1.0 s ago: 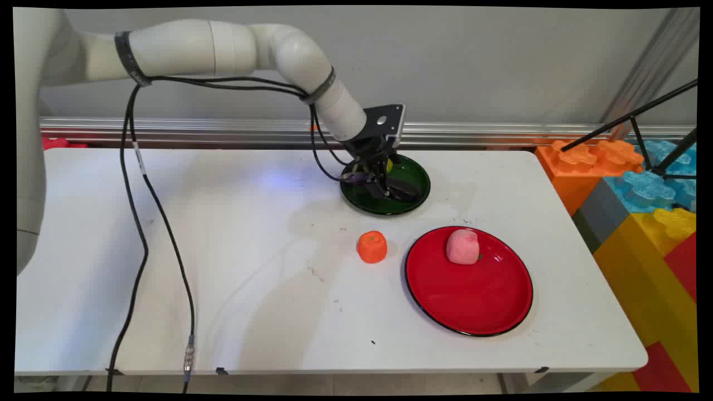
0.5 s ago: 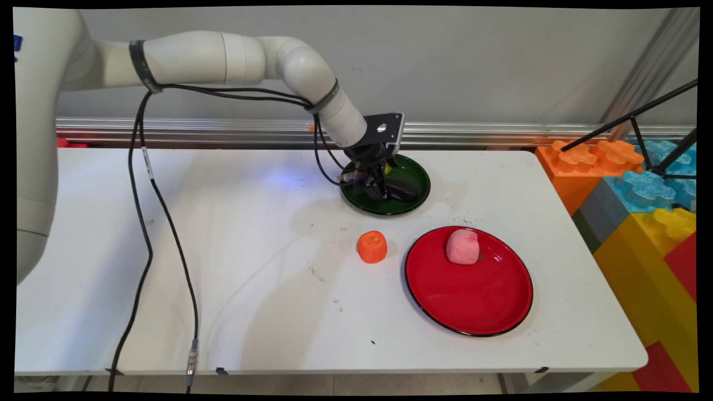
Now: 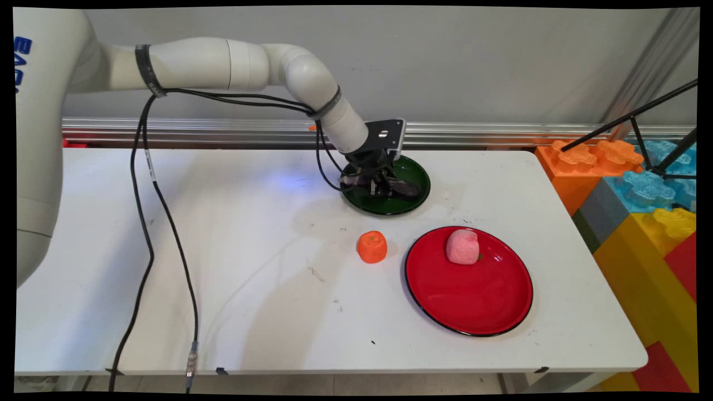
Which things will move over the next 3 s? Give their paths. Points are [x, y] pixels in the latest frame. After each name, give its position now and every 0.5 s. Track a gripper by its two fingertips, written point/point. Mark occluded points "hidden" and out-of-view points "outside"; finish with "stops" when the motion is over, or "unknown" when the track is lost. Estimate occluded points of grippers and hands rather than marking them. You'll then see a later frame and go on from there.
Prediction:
purple eggplant: [382, 184] [384, 178] [388, 165] [384, 174] [364, 214] [348, 247] [337, 269]
black robot gripper: [378, 195]/[383, 178] [381, 188]/[385, 171] [383, 175]/[388, 158] [378, 185]/[384, 167] [357, 226]/[364, 207] [340, 260]/[349, 238] [327, 283]/[337, 260]

